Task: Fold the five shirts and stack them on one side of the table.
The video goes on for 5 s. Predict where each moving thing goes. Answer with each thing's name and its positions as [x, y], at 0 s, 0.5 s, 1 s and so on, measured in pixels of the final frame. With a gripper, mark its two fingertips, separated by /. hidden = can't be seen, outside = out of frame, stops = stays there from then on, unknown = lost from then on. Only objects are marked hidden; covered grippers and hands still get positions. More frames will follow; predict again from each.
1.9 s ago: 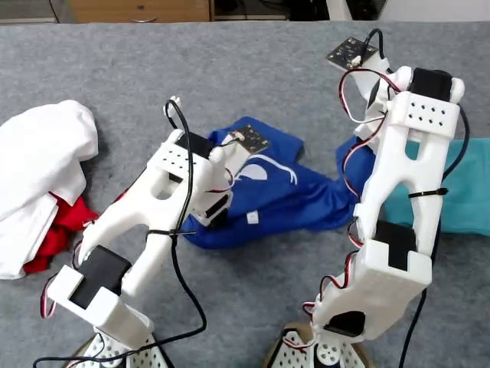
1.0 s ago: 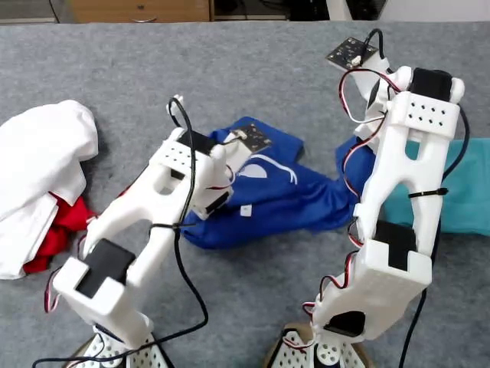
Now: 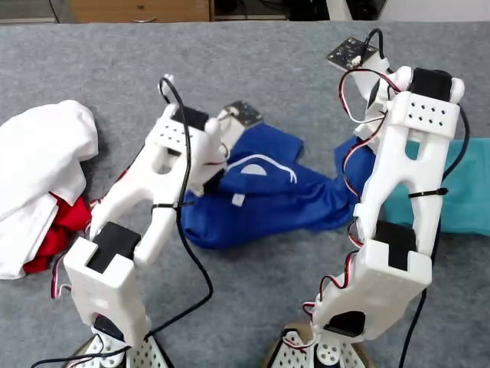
blue T-shirt: [278, 186] [274, 154] [271, 121] [268, 113] [268, 198] [253, 224] [252, 206] [245, 194] [242, 163] [237, 124] [225, 106]
left gripper: [207, 188]/[212, 190] [150, 123]/[156, 124] [92, 58]/[100, 59] [46, 6]/[55, 6] outside [0, 111]/[6, 113] [91, 109]/[98, 111] [121, 96]/[127, 99] [118, 51]/[124, 54] [115, 14]/[121, 15] [92, 7]/[98, 9]
right gripper: [371, 147]/[376, 149] [409, 107]/[416, 108] [448, 67]/[456, 66] [479, 59]/[488, 57] [482, 179]/[488, 179] [480, 188]/[488, 187] [425, 100]/[438, 94] [369, 70]/[377, 69] [360, 31]/[368, 29] [357, 5]/[365, 5] outside

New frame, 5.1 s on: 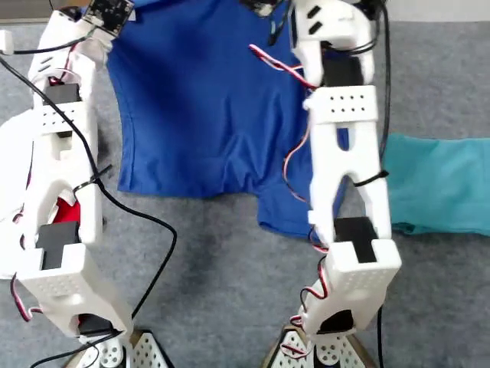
blue T-shirt: [222, 103] [218, 98] [228, 106] [236, 133] [240, 124] [241, 88] [256, 68] [259, 85] [257, 110] [266, 127] [283, 134]
left gripper: [86, 8]/[92, 9] [78, 0]/[84, 0] [100, 17]/[106, 19] [113, 82]/[119, 85] outside outside outside outside outside [0, 48]/[8, 50] [0, 94]/[8, 96]
right gripper: outside outside [354, 0]/[361, 0] [352, 48]/[359, 47] [381, 51]/[389, 50] [430, 9]/[441, 8] outside outside outside outside outside

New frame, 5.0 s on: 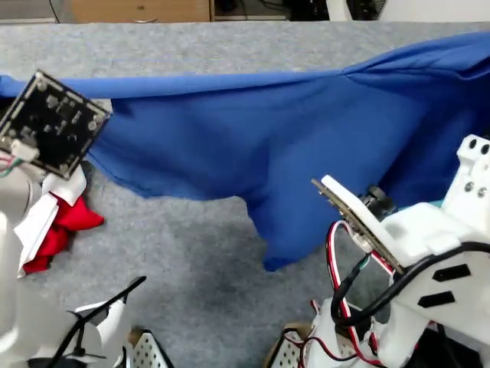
blue T-shirt: [283, 134] [253, 153] [232, 169] [226, 148] [224, 113] [219, 95] [221, 99] [233, 96] [247, 89] [261, 82] [358, 124]
left gripper: [0, 94]/[8, 96] [40, 85]/[47, 88] [78, 94]/[85, 97] [99, 59]/[105, 62] [95, 17]/[101, 20] [83, 2]/[89, 2] [94, 26]/[101, 28] outside outside outside outside
right gripper: outside [438, 60]/[452, 52] [361, 63]/[371, 58] [345, 13]/[354, 12] outside outside outside outside outside outside outside

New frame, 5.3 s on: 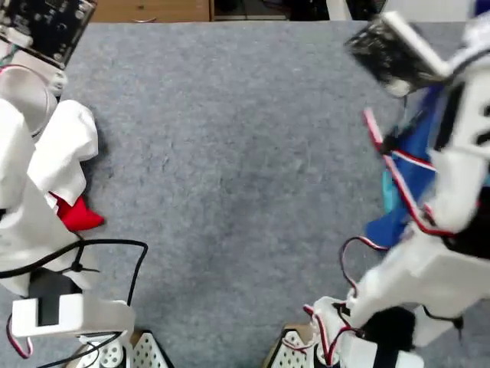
blue T-shirt: [429, 157] [340, 155] [302, 188] [299, 201] stops
left gripper: outside outside outside [144, 163]/[153, 172] [233, 232]/[242, 239] [254, 233]/[263, 240] [273, 232]/[282, 240] [282, 228]/[291, 237] [283, 226]/[293, 234] [283, 224]/[294, 232] [283, 221]/[294, 229]
right gripper: outside outside [398, 42]/[407, 40] [387, 121]/[394, 121] [398, 130]/[404, 132] stops

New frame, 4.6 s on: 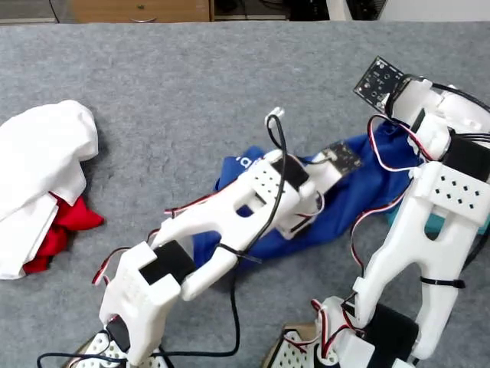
blue T-shirt: [300, 201] [300, 200] [300, 199] [300, 199] [300, 199] [300, 199] [300, 199] [297, 186] [286, 160] [276, 134] [265, 155]
left gripper: [283, 224]/[294, 232] [283, 221]/[294, 228] [280, 218]/[292, 225] [285, 209]/[292, 213] [285, 208]/[291, 212] [285, 208]/[290, 211] [285, 207]/[289, 210] [237, 151]/[243, 155] [130, 97]/[139, 104] [23, 42]/[35, 52] [60, 71]/[70, 79]

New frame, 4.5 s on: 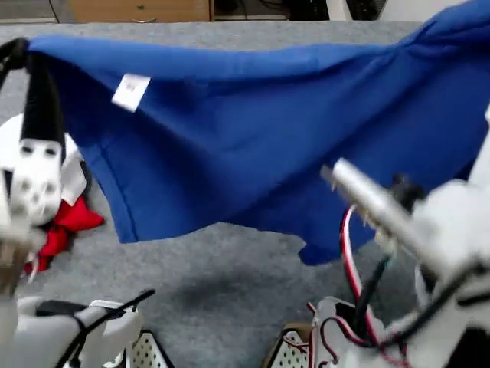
blue T-shirt: [276, 134] [265, 155] [255, 175] [245, 188] [240, 172] [239, 149] [239, 156] [239, 179] [241, 197] [241, 201] [241, 202]
left gripper: [23, 42]/[35, 52] [60, 71]/[70, 79] [98, 101]/[105, 106] [127, 115]/[132, 118] [121, 68]/[127, 71] [124, 37]/[130, 40] [134, 63]/[140, 67] [145, 119]/[150, 123] [130, 153]/[134, 157] [121, 174]/[124, 178] [112, 181]/[115, 185]
right gripper: outside outside outside [352, 60]/[360, 55] [346, 14]/[356, 9] [346, 1]/[356, 0] [344, 16]/[353, 11] [335, 73]/[343, 69] [339, 130]/[346, 128] [337, 180]/[343, 179] [339, 196]/[346, 194]

